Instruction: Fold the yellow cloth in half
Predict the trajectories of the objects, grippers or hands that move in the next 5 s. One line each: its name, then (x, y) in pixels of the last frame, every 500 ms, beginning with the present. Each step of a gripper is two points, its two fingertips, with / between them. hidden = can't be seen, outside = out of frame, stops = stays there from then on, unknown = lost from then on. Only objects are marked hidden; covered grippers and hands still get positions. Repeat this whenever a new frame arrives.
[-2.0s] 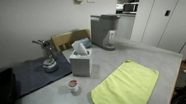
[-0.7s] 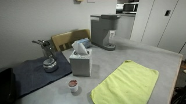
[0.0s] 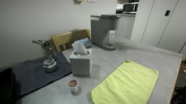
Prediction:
gripper: outside outside outside/(183, 26) (184, 23)/(179, 25) (172, 24)/(167, 26) (166, 26)/(164, 27) (161, 31)/(158, 31) (153, 45)/(150, 46) (150, 54)/(147, 57) (151, 59)/(147, 62) (150, 63)/(147, 66)

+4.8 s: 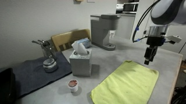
gripper: (150, 61)/(147, 64) (151, 65)/(148, 67) (152, 67)/(150, 70) (153, 68)/(151, 70) (151, 68)/(149, 70) (147, 65)/(146, 67) (144, 64)/(142, 65) (140, 63)/(138, 64) (142, 65)/(140, 65) (146, 66)/(146, 67) (144, 67)/(144, 68)

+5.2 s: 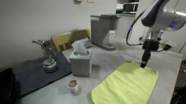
yellow cloth: (127, 86) (127, 86) (126, 86) (126, 86) (129, 82) (133, 76) (136, 70) (138, 62) (139, 58) (137, 58) (135, 61)
gripper: (144, 67)/(143, 68) (143, 68)/(143, 69) (143, 70)/(142, 70) (142, 68)/(142, 68) (144, 62)/(144, 62) (145, 58)/(145, 58) (148, 51)/(148, 51) (151, 45)/(151, 45) (150, 39)/(150, 39) (143, 42)/(143, 42) (137, 49)/(137, 48)

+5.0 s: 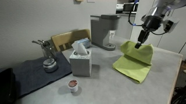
yellow cloth: (135, 61) (135, 66) (134, 68) (132, 68) (131, 66) (130, 66) (130, 66) (130, 67) (130, 68) stops
gripper: (137, 49)/(137, 48) (139, 59)/(139, 59) (139, 69)/(139, 69) (135, 65)/(135, 65) (131, 59)/(131, 59) (130, 55)/(130, 55) (130, 58)/(130, 58) (131, 66)/(131, 66) (132, 68)/(131, 68) (135, 61)/(133, 61) (140, 51)/(138, 52)

